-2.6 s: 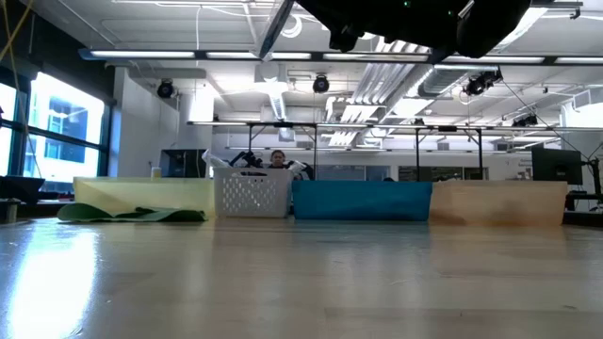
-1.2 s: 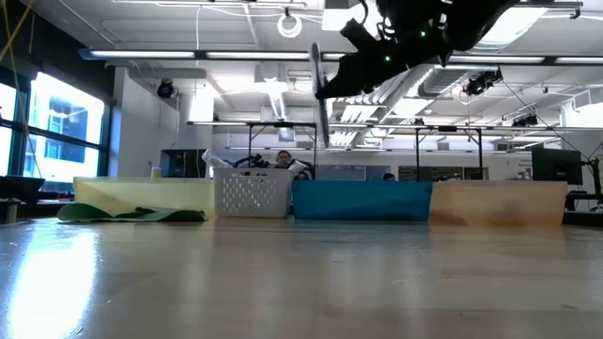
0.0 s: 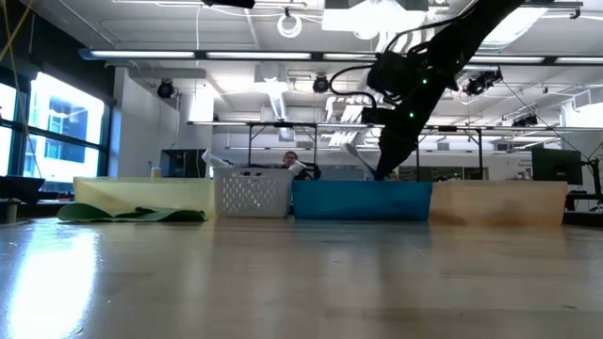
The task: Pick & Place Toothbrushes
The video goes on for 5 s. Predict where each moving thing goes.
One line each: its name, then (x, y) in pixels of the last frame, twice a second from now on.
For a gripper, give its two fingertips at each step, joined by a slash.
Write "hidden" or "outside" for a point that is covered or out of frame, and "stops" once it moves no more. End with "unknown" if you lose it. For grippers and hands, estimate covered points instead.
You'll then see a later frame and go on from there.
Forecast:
robot's left gripper: (254, 7)/outside (253, 8)/outside (253, 11)/(249, 4) (256, 18)/(255, 17) (277, 24)/(277, 24) (277, 47)/(277, 47) (259, 28)/(259, 28) (210, 26)/(210, 26) (176, 28)/(176, 28) (155, 30)/(155, 30) (149, 43)/(149, 43)
robot's right gripper: (377, 178)/(377, 178) (369, 178)/(372, 175) (361, 143)/(362, 143) (356, 108)/(356, 108) (354, 83)/(354, 83) (378, 88)/(378, 88) (415, 51)/(415, 51) (442, 45)/(442, 45) (462, 43)/(462, 43) (475, 38)/(475, 38) (487, 40)/(487, 40)

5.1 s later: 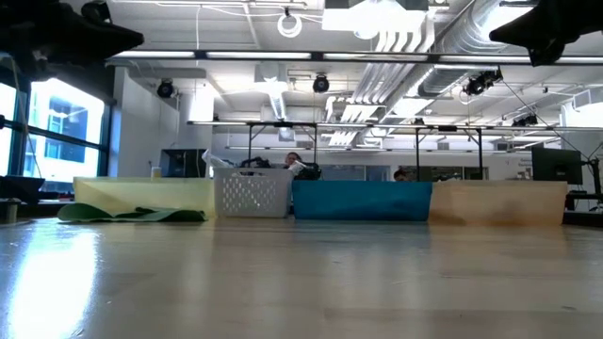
robot's left gripper: (145, 42)/(145, 42) (149, 73)/(149, 73) (147, 86)/(147, 86) stops
robot's right gripper: (490, 37)/(490, 37) (493, 36)/(493, 36) (501, 33)/(501, 33) (483, 57)/(483, 57) (468, 97)/(468, 97) (464, 102)/(464, 102) stops

